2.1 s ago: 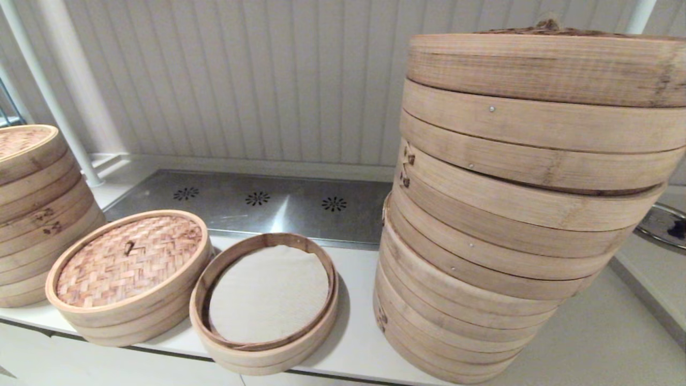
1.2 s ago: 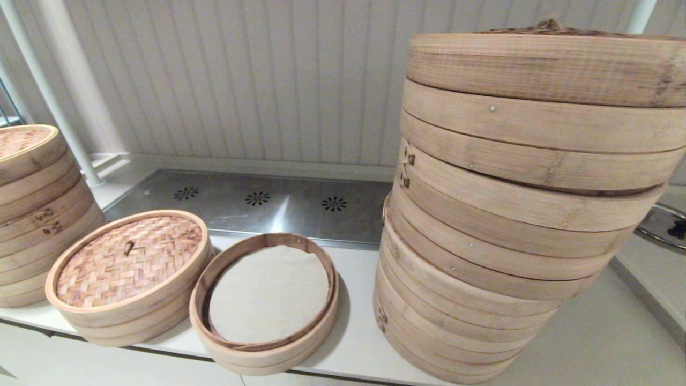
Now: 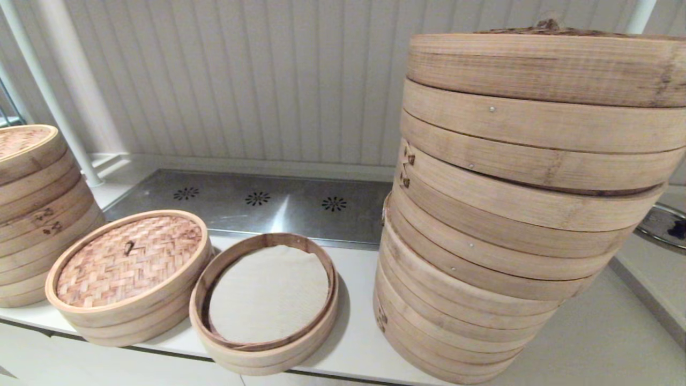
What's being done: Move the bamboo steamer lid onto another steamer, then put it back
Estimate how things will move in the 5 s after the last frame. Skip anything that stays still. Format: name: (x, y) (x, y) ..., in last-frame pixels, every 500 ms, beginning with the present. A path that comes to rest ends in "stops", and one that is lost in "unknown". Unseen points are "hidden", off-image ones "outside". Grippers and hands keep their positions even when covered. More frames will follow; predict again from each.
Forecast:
robot's left gripper: outside outside outside outside outside (4, 277) (61, 259) (84, 250) (102, 251) (111, 251) (113, 249)

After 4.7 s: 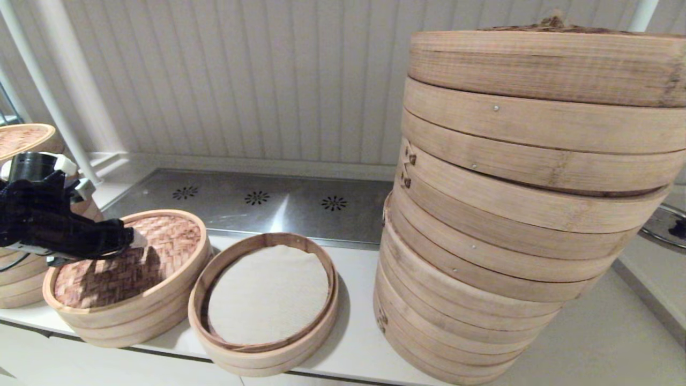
robot's left gripper: (112, 250) (114, 250) (115, 247) (110, 239) (110, 237) (102, 231) (100, 232) (111, 244) (121, 247) (124, 247) (120, 250)

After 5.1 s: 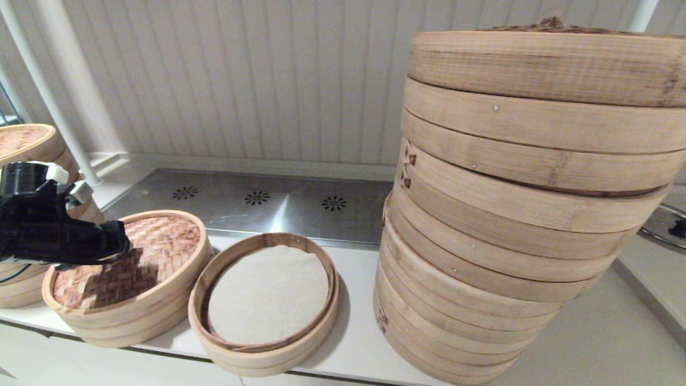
woven bamboo steamer lid: (126, 268) (121, 265) (117, 261) (121, 253) (138, 246) (152, 239) (173, 241) (195, 244) (217, 246) (240, 248) (261, 253)
robot's left gripper: (117, 251) (112, 241) (110, 234) (120, 226) (137, 219) (149, 212) (169, 210) (193, 216) (221, 222) (236, 215) (250, 217)

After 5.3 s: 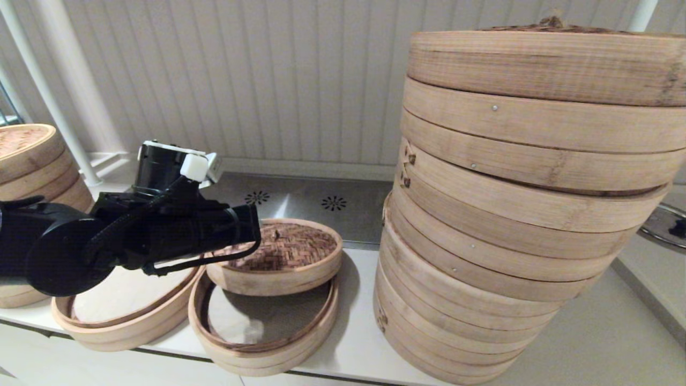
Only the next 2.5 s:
robot's left gripper: (249, 224) (253, 216) (255, 216) (255, 215) (207, 217) (30, 287)

